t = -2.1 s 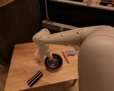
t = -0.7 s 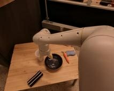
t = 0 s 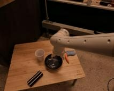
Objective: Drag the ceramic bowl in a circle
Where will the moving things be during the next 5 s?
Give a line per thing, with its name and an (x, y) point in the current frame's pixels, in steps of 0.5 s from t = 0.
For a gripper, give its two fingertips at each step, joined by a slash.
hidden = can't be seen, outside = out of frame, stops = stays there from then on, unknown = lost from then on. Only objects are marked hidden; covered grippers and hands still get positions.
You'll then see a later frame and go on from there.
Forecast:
black ceramic bowl: (54, 62) (54, 62) (54, 62) (54, 62) (54, 62) (54, 62) (53, 62) (53, 62) (50, 62) (44, 63) (43, 62)
translucent plastic cup: (40, 55) (40, 55) (40, 55) (40, 55) (40, 55) (40, 55) (40, 55) (40, 55) (38, 54) (36, 53) (35, 52)
black pouch with white stripes: (35, 79) (35, 79) (35, 79) (35, 79) (35, 79) (35, 79) (35, 79) (35, 79) (35, 79) (34, 80) (33, 81)
robot's right gripper: (51, 56)/(62, 58) (54, 56)/(65, 59) (51, 57)/(62, 59) (55, 63)/(65, 66) (58, 66)/(68, 70) (57, 64)/(66, 69) (55, 62)/(64, 66) (57, 64)/(61, 65) (56, 63)/(57, 63) (50, 63)/(51, 64) (49, 61)/(50, 61)

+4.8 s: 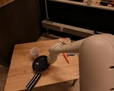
black ceramic bowl: (41, 64) (45, 60) (49, 61) (53, 65) (55, 70) (45, 73) (41, 66) (47, 61) (55, 59) (58, 67) (52, 77)
black pouch with white stripes: (33, 81) (33, 81) (33, 81) (33, 81) (33, 81) (32, 81) (31, 81) stops
robot's right gripper: (49, 63)/(49, 63) (52, 59)/(52, 59) (58, 60)/(58, 60) (66, 62)/(67, 62) (62, 69)/(62, 69) (51, 70)/(52, 70) (47, 64)/(48, 64) (52, 59)/(53, 59) (62, 60)/(63, 60) (65, 68)/(66, 68) (60, 74)/(61, 74)

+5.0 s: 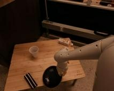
black ceramic bowl: (52, 77) (42, 76) (42, 68) (47, 62) (56, 61) (58, 68) (52, 78) (41, 77) (38, 68) (44, 60) (47, 59)
black pouch with white stripes: (31, 81) (30, 81) (28, 81) (27, 81) (27, 81) (27, 81) (27, 81) (25, 81) stops
robot's right gripper: (60, 74)/(61, 74) (49, 72)/(50, 72) (47, 65)/(47, 65) (54, 61)/(54, 61) (65, 61)/(66, 61) (68, 65)/(69, 65) (60, 76)/(61, 76) (46, 75)/(47, 75) (46, 66)/(46, 66) (51, 60)/(52, 60) (55, 59)/(56, 59)

